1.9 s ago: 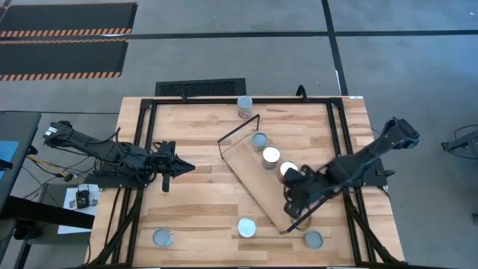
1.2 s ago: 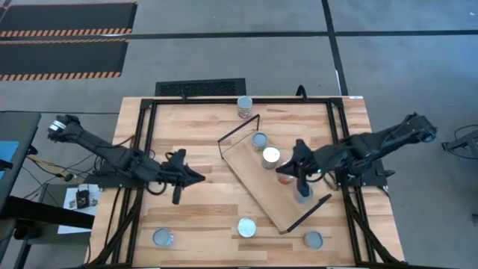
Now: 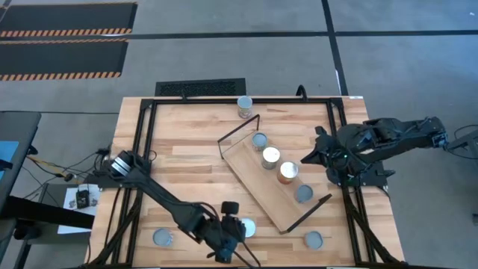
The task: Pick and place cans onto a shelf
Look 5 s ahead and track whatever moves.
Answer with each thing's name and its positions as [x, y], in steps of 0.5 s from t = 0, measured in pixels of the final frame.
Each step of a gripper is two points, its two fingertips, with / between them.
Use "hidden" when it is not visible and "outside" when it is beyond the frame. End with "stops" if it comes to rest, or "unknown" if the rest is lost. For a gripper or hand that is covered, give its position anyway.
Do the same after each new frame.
tall orange can with shiny lid: [246, 227] [246, 227] [242, 225] [241, 208] [254, 192] [254, 189] [243, 191] hidden [230, 196] stops
robot's left gripper: [242, 229]/[242, 237] [244, 232]/[242, 239] [241, 237]/[241, 238] [240, 218]/[240, 218] [254, 194]/[254, 194] [254, 191]/[254, 191] [239, 194]/[239, 194] [232, 193]/[232, 194] [234, 193]/[235, 197] [233, 197]/[233, 197] [227, 201]/[227, 201]
robot's right gripper: [301, 162]/[301, 162] [302, 162]/[301, 161] [301, 162]/[301, 161] [300, 158]/[300, 158] [299, 158]/[299, 157] [299, 158]/[299, 157] [299, 158]/[299, 157] [300, 158]/[300, 157] [303, 158]/[303, 158] [297, 157]/[297, 157] [277, 173]/[277, 173]

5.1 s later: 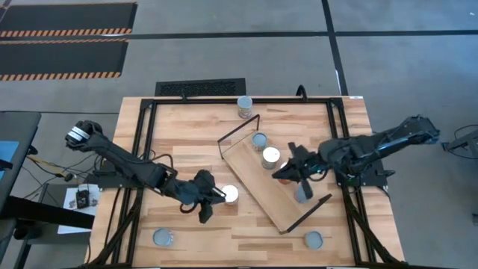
robot's left gripper: [225, 199]/[225, 199] [210, 197]/[210, 197] [215, 199]/[215, 199] [227, 200]/[227, 200] [223, 196]/[223, 196] [217, 187]/[217, 187] stops
robot's right gripper: [272, 176]/[272, 175] [260, 191]/[260, 191] [246, 203]/[246, 200] [246, 203]/[246, 196] [240, 201]/[239, 191] [239, 198]/[238, 193] [240, 194]/[239, 189] [241, 188]/[241, 185] [241, 188]/[241, 188] [259, 189]/[259, 189] [272, 188]/[272, 188]

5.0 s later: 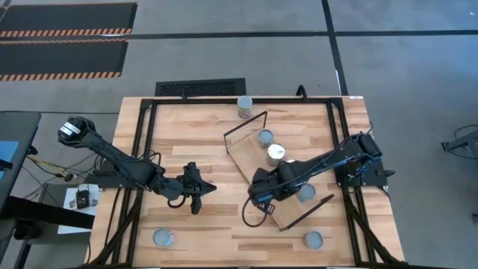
robot's left gripper: [216, 188]/[216, 188] [216, 188]/[216, 188] [216, 188]/[216, 188] [217, 186]/[217, 186] [220, 183]/[220, 183] [221, 180]/[221, 180] [204, 179]/[204, 179] [190, 217]/[190, 217] [163, 242]/[166, 245] stops
robot's right gripper: [272, 188]/[272, 188] [271, 186]/[271, 185] [269, 185]/[272, 181] [266, 188]/[266, 187] [263, 187]/[263, 187] [273, 172]/[273, 172] [287, 150]/[287, 150] [283, 149]/[282, 149] stops

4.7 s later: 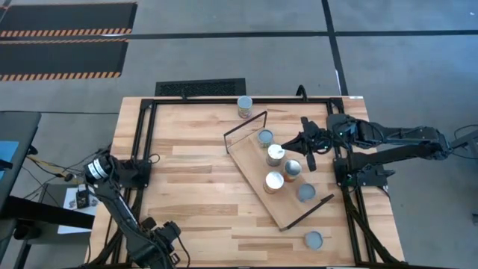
short blue can: hidden hidden hidden hidden hidden [224, 175] [224, 175] [224, 175] [224, 175] [228, 175] [241, 163]
robot's left gripper: [162, 240]/[166, 246] [166, 242]/[167, 243] [179, 234]/[180, 234] [213, 197]/[213, 197] [227, 176]/[228, 179] [226, 176]/[228, 180] [220, 179]/[220, 181] [219, 176]/[220, 183] [221, 176]/[222, 183] [230, 179]/[230, 182] [243, 170]/[243, 170]
robot's right gripper: [281, 147]/[281, 147] [280, 146]/[280, 146] [278, 148]/[278, 147] [277, 149]/[277, 149] [277, 150]/[277, 149] [276, 147]/[276, 147] [276, 146]/[276, 145] [281, 160]/[281, 160] stops

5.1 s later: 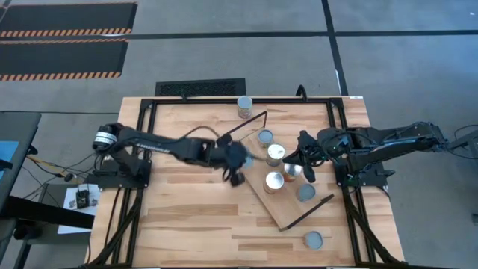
short blue can: [245, 159] [248, 156] [249, 160] [253, 159] [251, 152] stops
robot's left gripper: [246, 162]/[246, 162] [250, 156]/[250, 156] [250, 159]/[250, 159] [250, 165]/[250, 165] [247, 156]/[247, 156] [247, 153]/[247, 153] [242, 150]/[242, 150] [247, 152]/[247, 152] stops

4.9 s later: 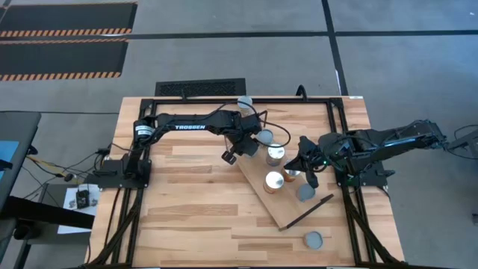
short orange can with grey lid: [314, 240] [314, 240] [314, 240] [314, 240] [314, 240] [314, 240] hidden hidden hidden hidden [282, 249]
robot's left gripper: [248, 149]/[246, 152] [252, 147]/[250, 150] [254, 144]/[252, 148] [267, 147]/[267, 147] [258, 164]/[258, 164] [232, 163]/[232, 163] [213, 164]/[213, 164] stops
robot's right gripper: [284, 168]/[284, 168] [284, 168]/[284, 168] [284, 169]/[284, 168] [285, 172]/[285, 172] [296, 190]/[296, 190] [318, 249]/[318, 249] [315, 253]/[317, 249] [309, 251]/[315, 243] [310, 251]/[311, 249] [312, 262]/[312, 261] [289, 258]/[289, 258]

